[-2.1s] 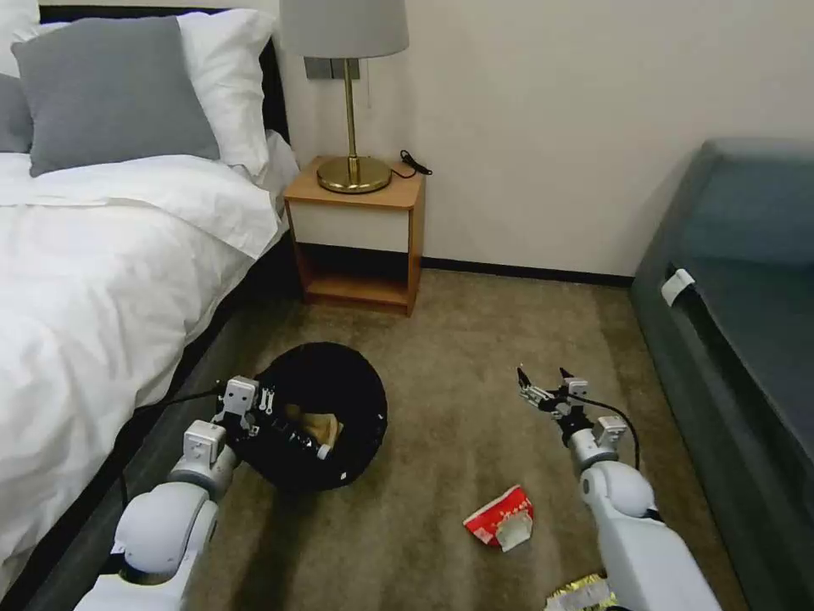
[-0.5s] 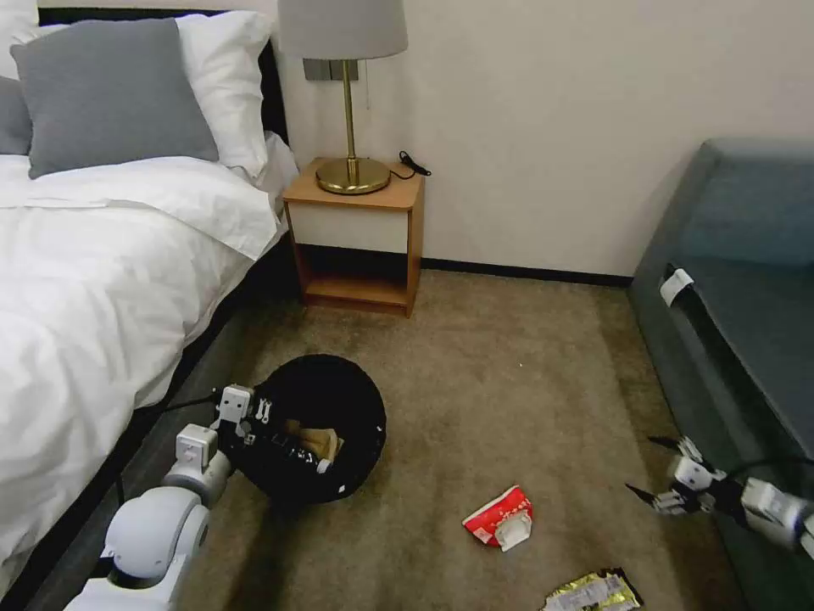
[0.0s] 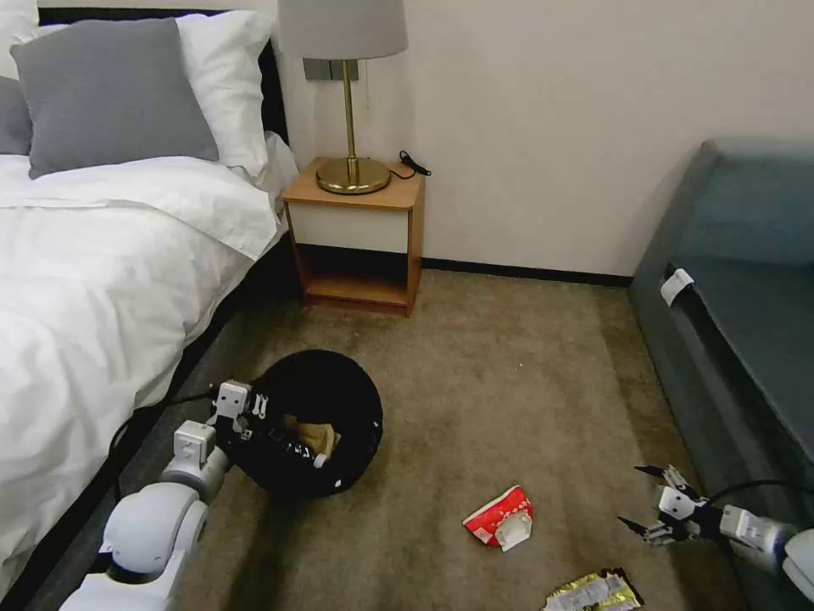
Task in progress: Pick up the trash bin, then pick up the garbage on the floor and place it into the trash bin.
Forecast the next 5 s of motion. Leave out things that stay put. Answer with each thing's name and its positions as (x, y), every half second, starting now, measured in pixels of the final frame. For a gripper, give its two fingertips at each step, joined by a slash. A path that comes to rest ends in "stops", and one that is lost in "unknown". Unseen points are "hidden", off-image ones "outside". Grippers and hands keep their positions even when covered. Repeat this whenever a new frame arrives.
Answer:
black round trash bin: (305, 424) (295, 422) (294, 418) (278, 420) (281, 427) (290, 434) (286, 438) stops
crushed red and white paper cup: (501, 519) (501, 519) (501, 519) (501, 519) (501, 519) (501, 519) (501, 519) (501, 519) (500, 512) (503, 502) (495, 441)
robot's left gripper: (262, 376)/(266, 377) (258, 376)/(262, 377) (250, 375)/(254, 375) (231, 380)/(236, 381) (237, 380)/(242, 381) (243, 390)/(247, 390) stops
robot's right gripper: (639, 469)/(621, 517) (646, 460)/(629, 508) (652, 427)/(635, 478) (616, 419)/(598, 467) (537, 434)/(525, 479) (532, 472)/(526, 521) (519, 486)/(515, 534) (522, 488)/(519, 534) (518, 504)/(517, 523) (523, 509)/(523, 509) (513, 453)/(513, 454)

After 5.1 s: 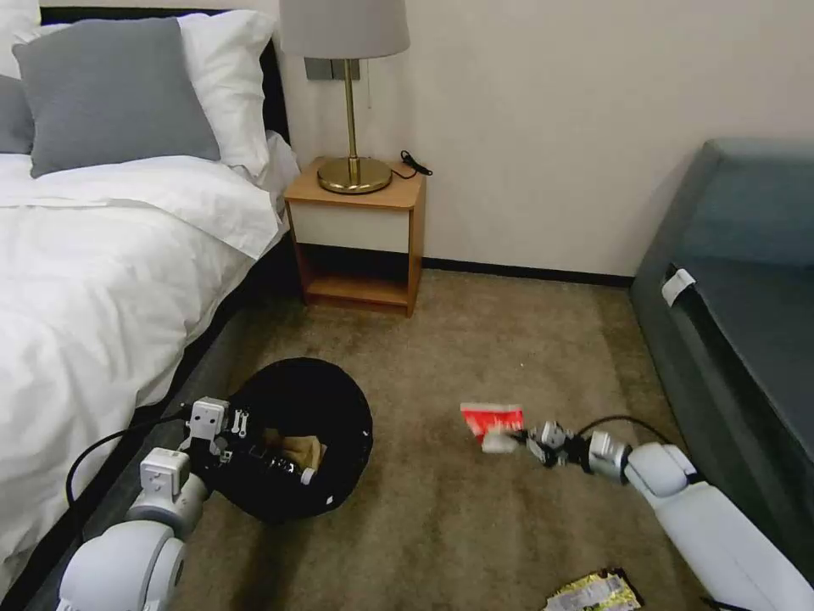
black round trash bin: (291, 440) (301, 434) (306, 432) (310, 431) (311, 432) (306, 432) (301, 437) (300, 438) (307, 442) stops
crushed red and white paper cup: (493, 426) (449, 354) (395, 376) (342, 398) (312, 431) (298, 451) (296, 456) (294, 456) (300, 461) stops
robot's left gripper: (244, 394)/(248, 395) (251, 389)/(256, 390) (255, 389)/(259, 390) (260, 388)/(264, 388) (260, 390)/(264, 390) (252, 390)/(256, 390) (253, 394)/(257, 395) (251, 395)/(255, 396) (260, 400)/(264, 401) stops
robot's right gripper: (511, 435)/(511, 435) (461, 371)/(461, 371) (381, 383)/(381, 383) (336, 424)/(336, 424) (339, 424)/(332, 433) (383, 412)/(363, 442) (456, 406)/(431, 440) (517, 440)/(493, 475) (564, 459)/(542, 498) (580, 468)/(560, 510) (599, 511)/(587, 560)

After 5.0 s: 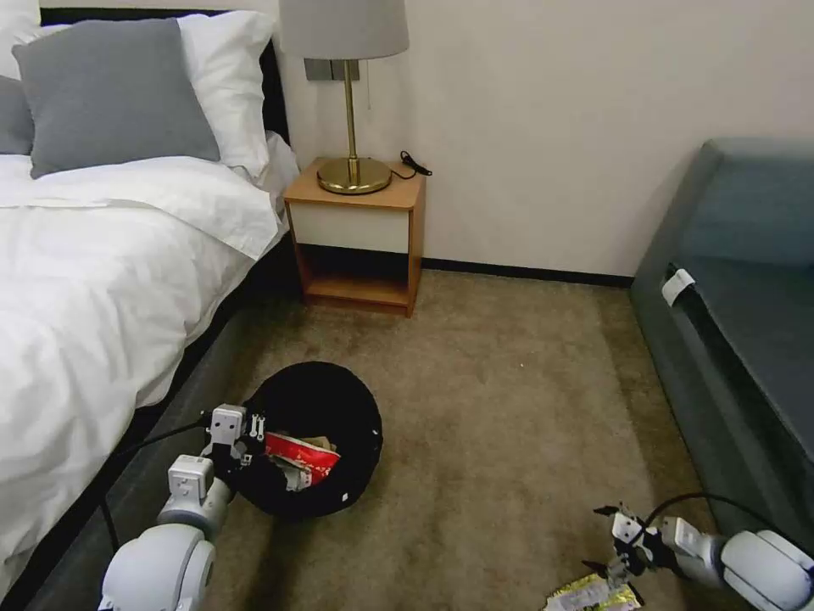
black round trash bin: (307, 440) (311, 443) (314, 445) (317, 447) stops
crushed red and white paper cup: (300, 460) (303, 463) (307, 465) (311, 465) stops
robot's right gripper: (599, 511)/(587, 560) (601, 533)/(591, 586) (604, 552)/(598, 607) (604, 560)/outside (606, 569)/outside (605, 571)/outside (604, 576)/outside stops

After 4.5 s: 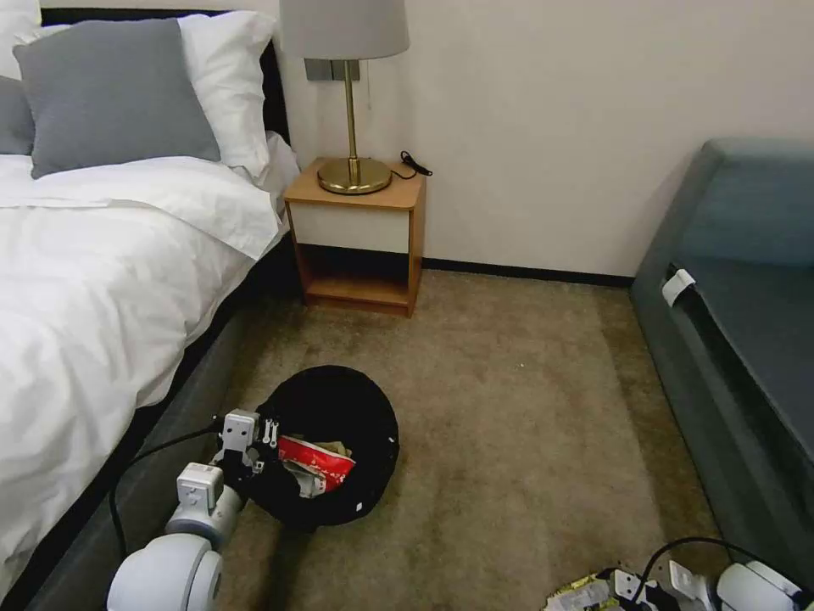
yellow and silver snack wrapper: (591, 600) (591, 600) (591, 600) (591, 600) (591, 600) (590, 600) (587, 600) (583, 598) (580, 595) stops
robot's right gripper: (602, 579)/outside (602, 578)/outside (602, 582)/outside (601, 584)/outside (600, 586)/outside (596, 598)/outside (594, 609)/outside (594, 609)/(594, 609) (591, 608)/(591, 609) (589, 608)/(589, 608) (585, 604)/(585, 605)

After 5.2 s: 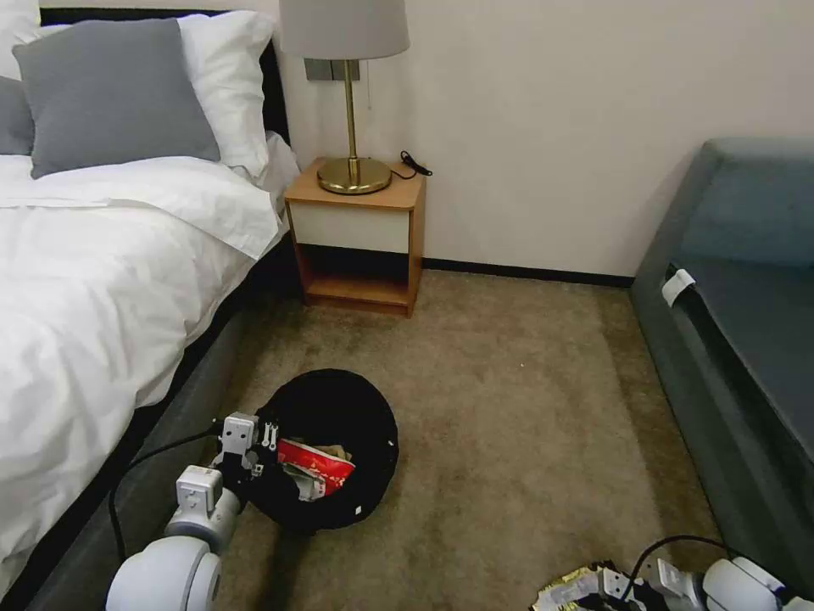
yellow and silver snack wrapper: (575, 591) (574, 588) (573, 584) (572, 580) stops
robot's right gripper: (586, 605)/(586, 605) (584, 600)/(584, 600) (585, 591)/(584, 592) (582, 581)/(582, 582) (580, 579)/(580, 579) (583, 571)/(583, 571) (590, 556)/(587, 581) (595, 550)/(593, 604) (585, 545)/(584, 598) (579, 554)/(578, 596) (577, 567)/(577, 582)

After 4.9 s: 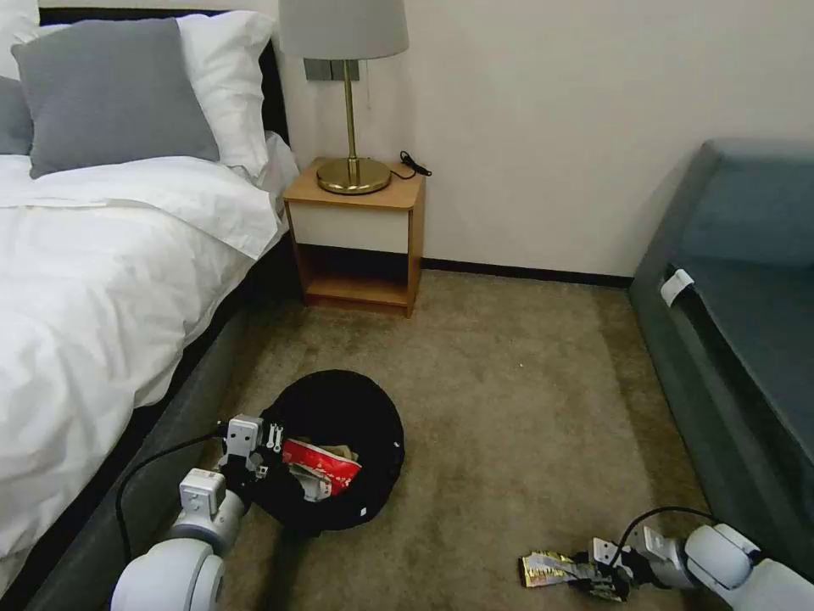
black round trash bin: (327, 452) (327, 452) (330, 451) (337, 452) (346, 453) (357, 454) (363, 454) (361, 454) (359, 454) (361, 452) (365, 434)
crushed red and white paper cup: (319, 470) (319, 470) (322, 468) (329, 468) (337, 469) (346, 470) (351, 471) (349, 473) (348, 474) (351, 474) (360, 458)
yellow and silver snack wrapper: (570, 574) (574, 573) (559, 519) (514, 431) (454, 383) (405, 412) (379, 429) (386, 428) (393, 427) (398, 424) (399, 402)
robot's left gripper: (279, 407)/(282, 408) (279, 408)/(282, 409) (280, 406)/(284, 407) (290, 407)/(294, 408) (298, 412)/(302, 412) (306, 411)/(310, 412) (314, 409)/(318, 410) (310, 409)/(314, 410) (309, 412)/(313, 413) (312, 415)/(315, 415) (307, 405)/(310, 405)
robot's right gripper: (577, 565)/(577, 584) (578, 573)/(578, 573) (567, 533)/(567, 533) (517, 424)/(517, 424) (455, 372)/(455, 372) (380, 393)/(380, 393) (382, 447)/(380, 450) (410, 427)/(393, 449) (425, 415)/(399, 451) (428, 395)/(401, 432) (443, 356)/(413, 388)

